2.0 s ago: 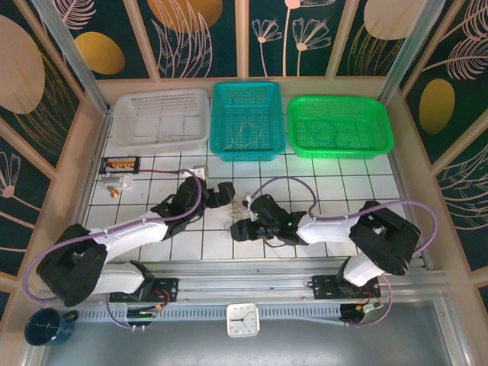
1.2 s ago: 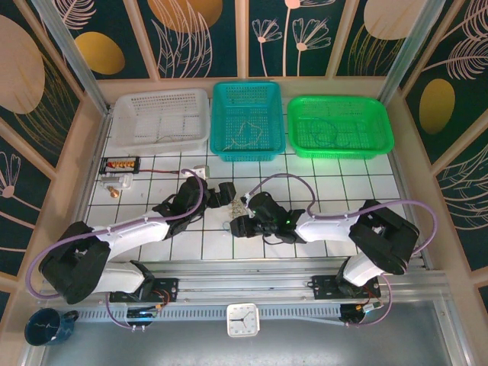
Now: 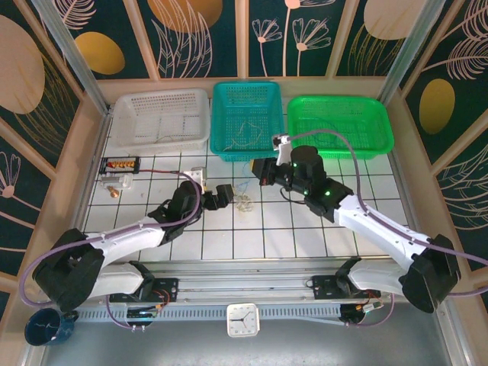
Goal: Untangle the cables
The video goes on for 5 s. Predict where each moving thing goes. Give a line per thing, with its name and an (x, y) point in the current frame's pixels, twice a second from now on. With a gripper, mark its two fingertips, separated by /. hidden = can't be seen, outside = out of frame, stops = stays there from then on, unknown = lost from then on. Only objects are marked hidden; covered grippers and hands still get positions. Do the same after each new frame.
blue cable: (243, 184) (246, 174) (242, 174) (243, 167) (244, 159) (248, 146) (248, 143) (249, 138) (264, 123) (288, 103) (316, 99)
long white cable: (243, 202) (249, 193) (246, 198) (245, 194) (244, 191) (242, 194) (242, 197) (243, 202) stops
yellow cable: (243, 204) (249, 194) (246, 199) (245, 195) (244, 191) (242, 194) (243, 198) (244, 202) stops
short white cable: (243, 204) (249, 194) (246, 199) (245, 195) (244, 191) (242, 194) (243, 198) (244, 202) (242, 205) stops
robot's left gripper: (206, 188)/(229, 186) (208, 185)/(230, 188) (228, 164)/(248, 174) (235, 171)/(251, 179) (244, 179)/(244, 179) (240, 188)/(241, 188) (239, 190)/(240, 190) (239, 199)/(243, 201) (238, 202)/(244, 205) (235, 195)/(248, 200) (229, 186)/(247, 193)
robot's right gripper: (251, 163)/(251, 163) (252, 161)/(252, 161) (245, 162)/(245, 162) (240, 146)/(240, 146) (246, 137)/(246, 137) (284, 88)/(284, 88) (278, 84)/(278, 84) (256, 84)/(256, 84) (264, 58)/(264, 58) (291, 33)/(291, 33) (322, 27)/(322, 27)

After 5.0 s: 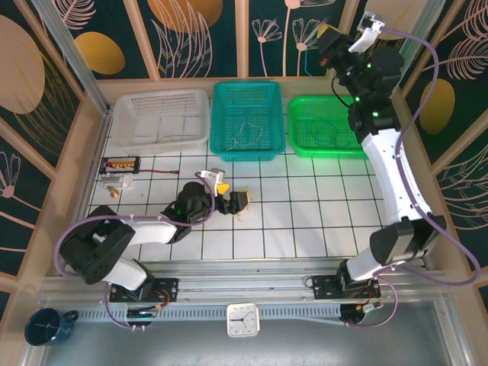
blue cable: (316, 99) (328, 119) (334, 129) stops
long white cable: (242, 204) (242, 204) (242, 204) (242, 204) (242, 204) (242, 204) (242, 204) (243, 204) (243, 203) (246, 188) (243, 191)
yellow cable: (242, 205) (242, 206) (242, 206) (242, 206) (242, 206) (242, 206) (242, 206) (242, 206) (243, 205) (246, 189) (243, 193)
short white cable: (242, 206) (242, 206) (242, 206) (242, 206) (242, 206) (242, 206) (242, 206) (242, 206) (243, 205) (246, 189) (243, 193)
robot's left gripper: (229, 186)/(247, 193) (226, 179)/(245, 186) (224, 177)/(243, 184) (223, 179)/(242, 185) (214, 176)/(234, 178) (217, 169)/(239, 168) (227, 183)/(242, 184) (233, 196)/(241, 197) (239, 196)/(239, 196) (242, 183)/(242, 183) (237, 186)/(238, 186)
robot's right gripper: (323, 27)/(323, 27) (321, 67)/(321, 67) (325, 96)/(325, 96) (328, 98)/(340, 107) (324, 97)/(336, 106) (292, 118)/(304, 124) (260, 175)/(270, 176) (256, 194)/(266, 194) (249, 206)/(259, 206) (253, 204)/(261, 205) (260, 194)/(267, 195)

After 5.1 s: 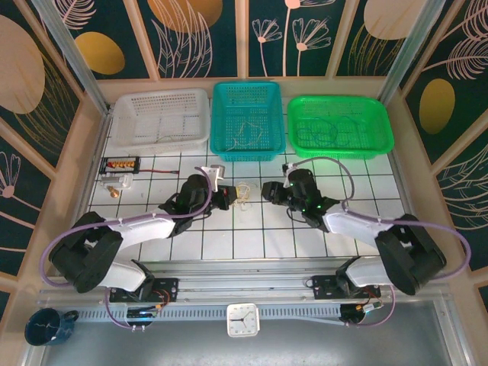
long white cable: (242, 192) (242, 187) (242, 184) (241, 185) (240, 187) (244, 179) (254, 165) (260, 154) (265, 151) (268, 150) (257, 155)
yellow cable: (242, 195) (242, 190) (242, 187) (241, 188) (239, 190) (237, 189) (237, 189) (242, 189) (255, 186) (264, 185) (256, 189)
short white cable: (242, 195) (242, 190) (242, 187) (241, 188) (239, 190) (236, 190) (233, 191) (240, 191) (254, 188) (264, 186) (256, 190)
robot's left gripper: (237, 189)/(237, 189) (236, 182)/(237, 182) (235, 179)/(235, 179) (234, 180)/(234, 180) (232, 184)/(232, 184) (221, 200)/(221, 200) (222, 200)/(222, 200) (219, 204)/(223, 203) (210, 199)/(230, 198) (230, 175)/(248, 182) (241, 179)/(250, 184)
robot's right gripper: (263, 188)/(270, 189) (258, 189)/(266, 191) (250, 196)/(258, 199) (249, 197)/(253, 198) (250, 193)/(250, 193) (283, 146)/(283, 146) (289, 121)/(289, 121) (287, 98)/(287, 98) (282, 102)/(282, 102) (273, 108)/(273, 108) (247, 122)/(247, 122)

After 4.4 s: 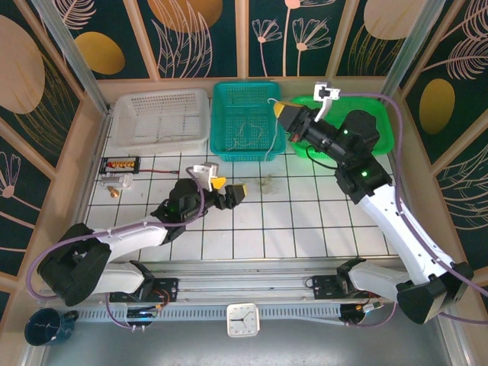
long white cable: (270, 149) (259, 154) (248, 158) (244, 153) (246, 141) (250, 127) (258, 113) (272, 101) (300, 90) (327, 78) (315, 79)
yellow cable: (266, 184) (258, 189) (249, 193) (246, 198) (246, 202) (245, 206) (243, 208) stops
short white cable: (266, 185) (258, 189) (249, 194) (245, 198) (245, 202) (244, 206) (242, 208) (241, 210) stops
robot's left gripper: (226, 180)/(244, 185) (240, 176)/(252, 182) (241, 185)/(251, 189) (242, 182)/(250, 185) (248, 189)/(251, 190) (244, 196)/(247, 197) (243, 199)/(246, 200) (240, 203)/(244, 204) (238, 207)/(243, 208) (238, 207)/(243, 209) (235, 203)/(246, 206)
robot's right gripper: (276, 106)/(276, 106) (250, 121)/(250, 121) (243, 116)/(243, 116) (239, 118)/(239, 118) (236, 85)/(236, 85) (269, 34)/(270, 34) outside outside outside outside outside

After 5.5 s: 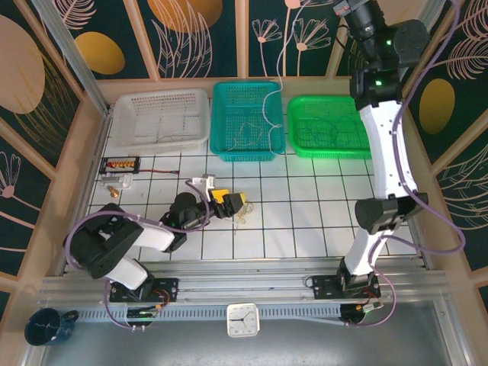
long white cable: (276, 88) (284, 69) (268, 82) (255, 103) (251, 118) (250, 126) (250, 134) stops
robot's left gripper: (229, 191)/(243, 194) (218, 184)/(234, 185) (214, 187)/(231, 188) (212, 191)/(228, 191) (210, 191)/(226, 192) (211, 189)/(227, 189) (210, 190)/(228, 189) (211, 193)/(229, 190) (220, 196)/(233, 195) (225, 207)/(237, 206) (230, 209)/(237, 209)
robot's right gripper: outside outside outside (269, 16)/(269, 16) (267, 82)/(267, 82) (253, 114)/(256, 115) (249, 111)/(260, 113) (249, 159)/(260, 159) (239, 211)/(252, 210) (243, 213)/(249, 213) (256, 192)/(256, 192)

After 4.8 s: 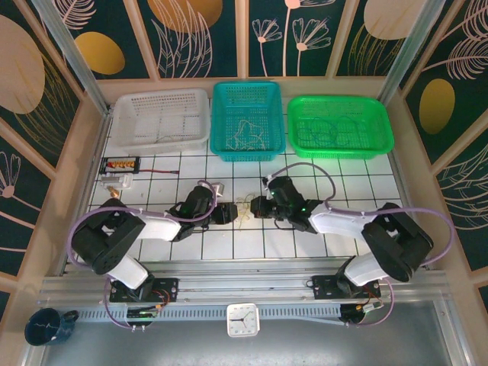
yellow cable: (246, 208) (253, 199) (258, 191) (258, 191) (258, 191) (257, 190) (255, 188) (257, 183) (257, 172) (255, 165) (253, 162)
short white cable: (242, 209) (246, 202) (249, 196) (251, 196) (253, 197) (253, 199) (253, 202) (249, 205) stops
robot's left gripper: (228, 210)/(237, 210) (231, 208)/(238, 208) (228, 202)/(239, 201) (239, 203)/(247, 203) (246, 203)/(253, 203) (249, 204)/(253, 204) (252, 198)/(252, 198) (257, 186)/(257, 186) (260, 178)/(260, 178) (258, 171)/(259, 171) (257, 169)/(257, 169)
robot's right gripper: (251, 206)/(251, 206) (259, 187)/(259, 187) (263, 188)/(263, 188) (264, 187)/(264, 187) (263, 188)/(263, 188) (263, 187)/(263, 187) (262, 192)/(266, 194) (265, 189)/(276, 191) (258, 182)/(269, 183) (251, 190)/(260, 190) (259, 195)/(270, 192)

